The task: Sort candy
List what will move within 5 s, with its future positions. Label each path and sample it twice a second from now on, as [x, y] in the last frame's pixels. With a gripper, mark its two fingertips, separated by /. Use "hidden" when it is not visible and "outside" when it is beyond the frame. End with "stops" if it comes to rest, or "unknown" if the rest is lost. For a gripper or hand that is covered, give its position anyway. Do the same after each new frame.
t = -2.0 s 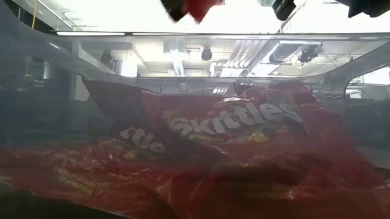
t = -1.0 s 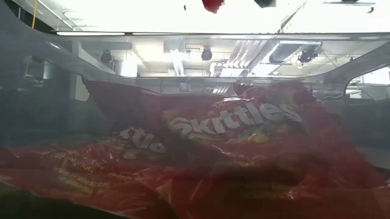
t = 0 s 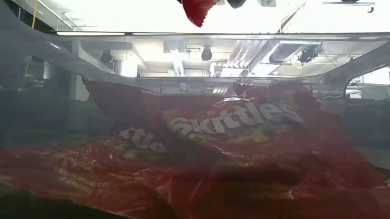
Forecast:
red Skittles bag: [199, 5] [231, 72] [250, 113] stops
robot's left gripper: [210, 2]/outside outside outside [164, 14]/outside [169, 18]/[171, 6] [170, 20]/[172, 9] [171, 16]/[175, 6] outside outside outside outside

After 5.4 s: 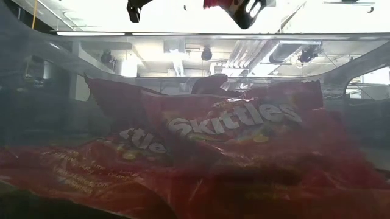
red Skittles bag: [218, 0] [206, 94] stops
robot's left gripper: outside outside outside [75, 32]/[60, 7] outside outside outside outside outside outside outside
robot's right gripper: outside outside [380, 37]/[336, 55] [371, 53]/[363, 80] [346, 61]/[339, 84] [331, 61]/[327, 83] [329, 61]/[326, 82] [327, 60]/[324, 82] [315, 47]/[314, 73] outside outside

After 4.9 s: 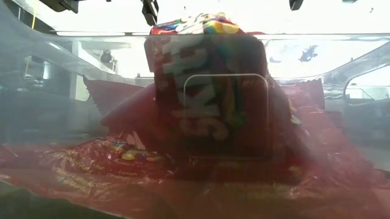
red Skittles bag: [206, 94] [206, 94] [206, 94] [213, 96] [217, 97] stops
robot's left gripper: outside outside outside [221, 3]/outside outside outside [148, 7]/outside [149, 8]/outside [152, 15]/[153, 2] [150, 20]/[153, 7] [149, 23]/[153, 9]
robot's right gripper: outside outside outside outside outside outside outside [253, 41]/[253, 41] [288, 106]/[291, 106] [294, 132]/[309, 128] [290, 140]/[304, 139]

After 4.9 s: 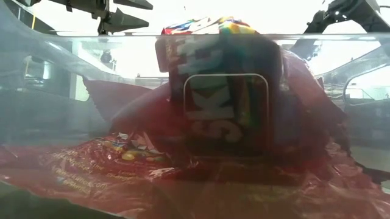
robot's left gripper: [149, 24]/[153, 9] [150, 23]/[153, 9] [150, 23]/[153, 9] [151, 19]/[153, 3] [152, 12]/outside outside outside outside stops
robot's right gripper: [291, 140]/[305, 138] [277, 135]/[289, 138] [300, 143]/[313, 145] [338, 153]/[351, 151] [341, 142]/[342, 142] [260, 32]/[260, 32] outside outside outside outside outside

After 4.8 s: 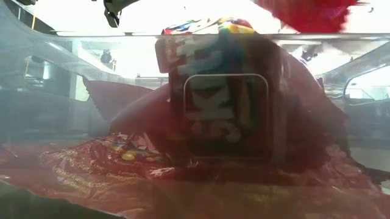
red Skittles bag: [308, 6] [346, 97] stops
robot's left gripper: outside outside outside outside outside [78, 31]/[66, 10] outside outside outside outside outside
robot's right gripper: outside outside outside/[318, 9] outside outside outside outside outside outside outside outside

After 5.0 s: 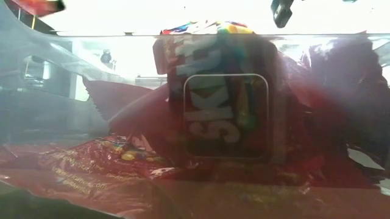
red Skittles bag: [35, 3] [185, 0] [185, 0] hidden hidden [199, 40] stops
robot's left gripper: outside outside outside outside outside [154, 28]/outside [161, 3]/outside [157, 5]/outside stops

